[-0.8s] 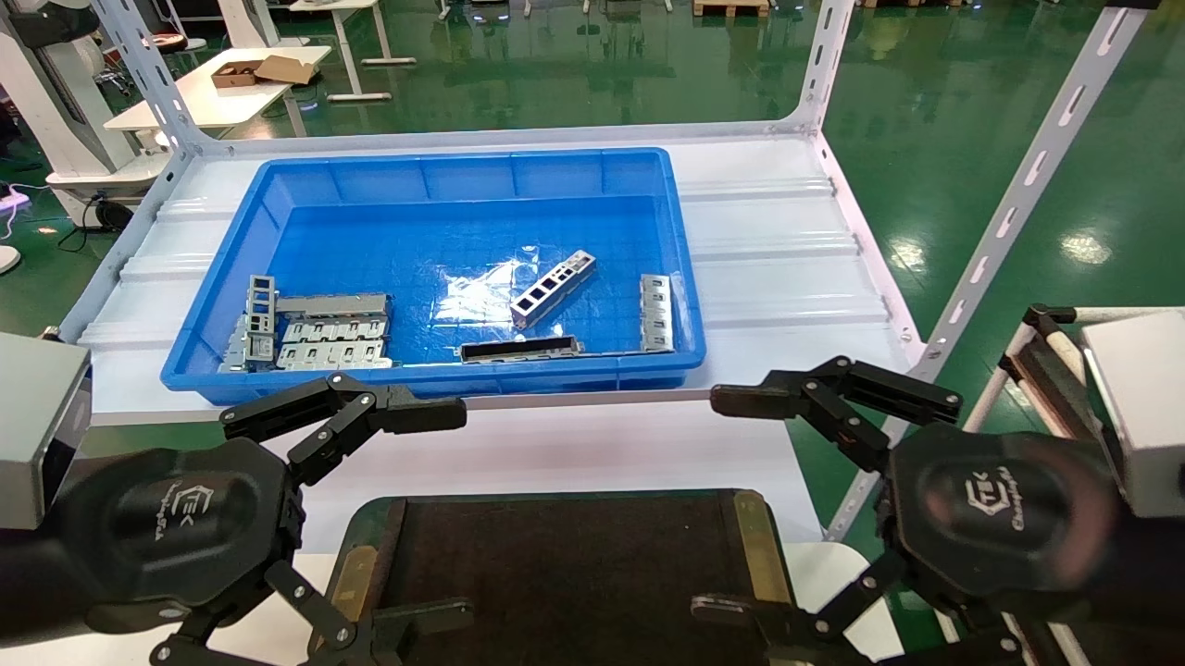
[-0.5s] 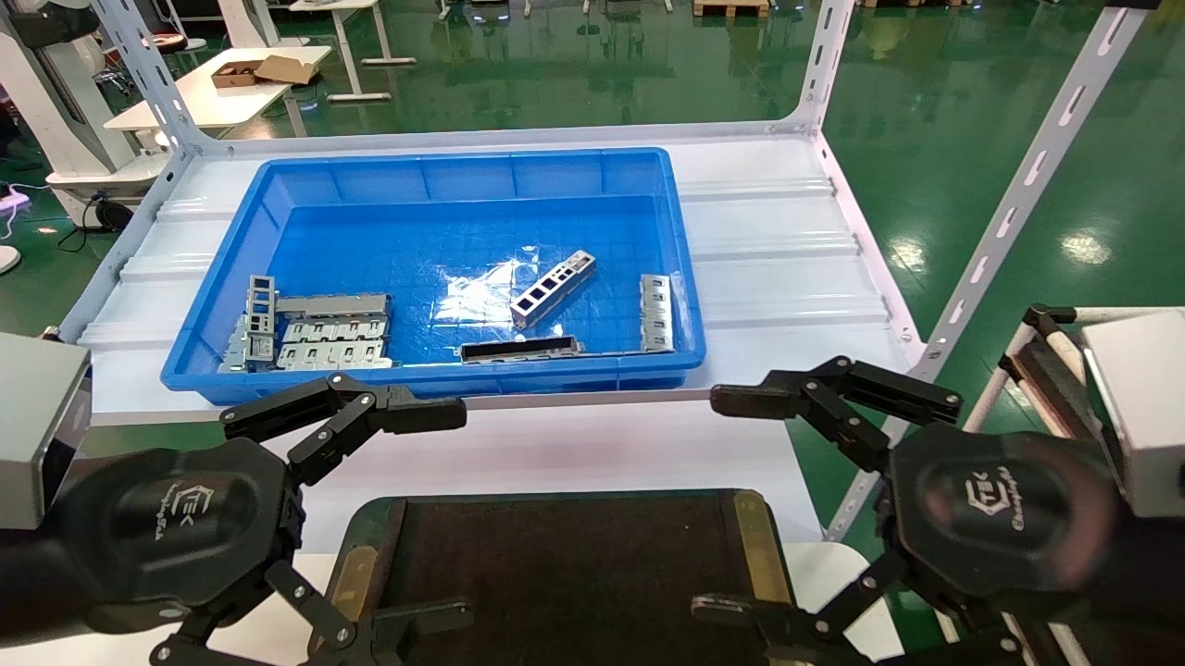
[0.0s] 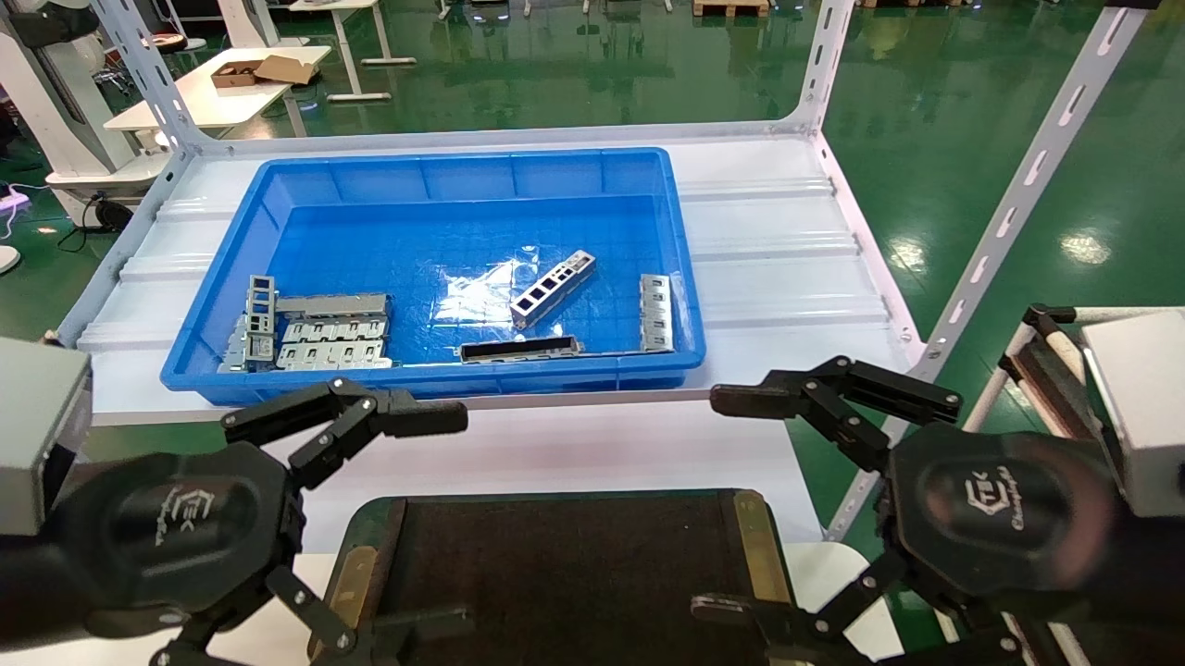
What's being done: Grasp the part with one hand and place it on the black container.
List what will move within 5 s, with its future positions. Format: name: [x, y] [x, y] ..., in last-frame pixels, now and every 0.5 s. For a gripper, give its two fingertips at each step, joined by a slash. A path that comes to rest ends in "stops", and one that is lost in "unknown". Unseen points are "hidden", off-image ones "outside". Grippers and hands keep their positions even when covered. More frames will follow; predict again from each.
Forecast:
perforated silver metal bracket: [554, 289] [554, 289] [554, 289] [554, 289] [554, 289] [554, 289] [552, 288] [550, 287] [559, 272] [577, 294] [605, 464]
robot's left gripper: [447, 585]/[443, 426] [511, 465]/[482, 352] [580, 327]/[530, 268] [604, 270]/[547, 236] [588, 282]/[532, 252] [580, 293]/[526, 266] [573, 300]/[533, 279] [563, 289]/[544, 280] [565, 249]/[552, 245] [584, 282]/[571, 275] [603, 464]/[592, 454]
robot's right gripper: [711, 609]/[711, 398] [711, 609]/[711, 397] [711, 609]/[711, 397] [711, 609]/[711, 397] [711, 609]/[711, 397] [707, 602]/[708, 401] [688, 569]/[691, 421] [673, 520]/[675, 459] [670, 495]/[671, 481] stops

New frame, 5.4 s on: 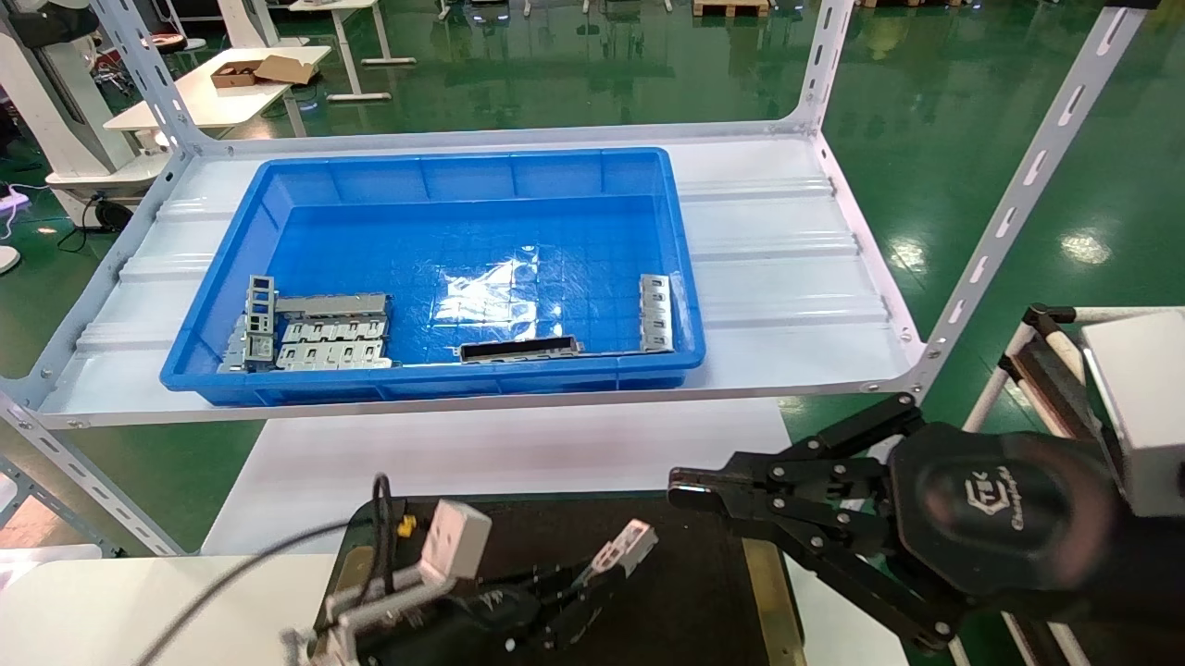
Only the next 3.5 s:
perforated silver metal bracket: [598, 575] [580, 571] [580, 561] [579, 564] stops
robot's left gripper: [602, 560]/[590, 552] [588, 562]/[575, 560] [589, 551]/[576, 551] [581, 558]/[568, 558] [577, 565]/[562, 566] [579, 553]/[547, 553] [555, 560]/[504, 548] [505, 610]/[453, 577]
robot's right gripper: [670, 493]/[670, 483] [670, 493]/[670, 483] [670, 493]/[670, 483] [670, 493]/[670, 483] [670, 499]/[671, 477] [675, 533]/[678, 448] [694, 581]/[696, 414] [709, 606]/[710, 399]

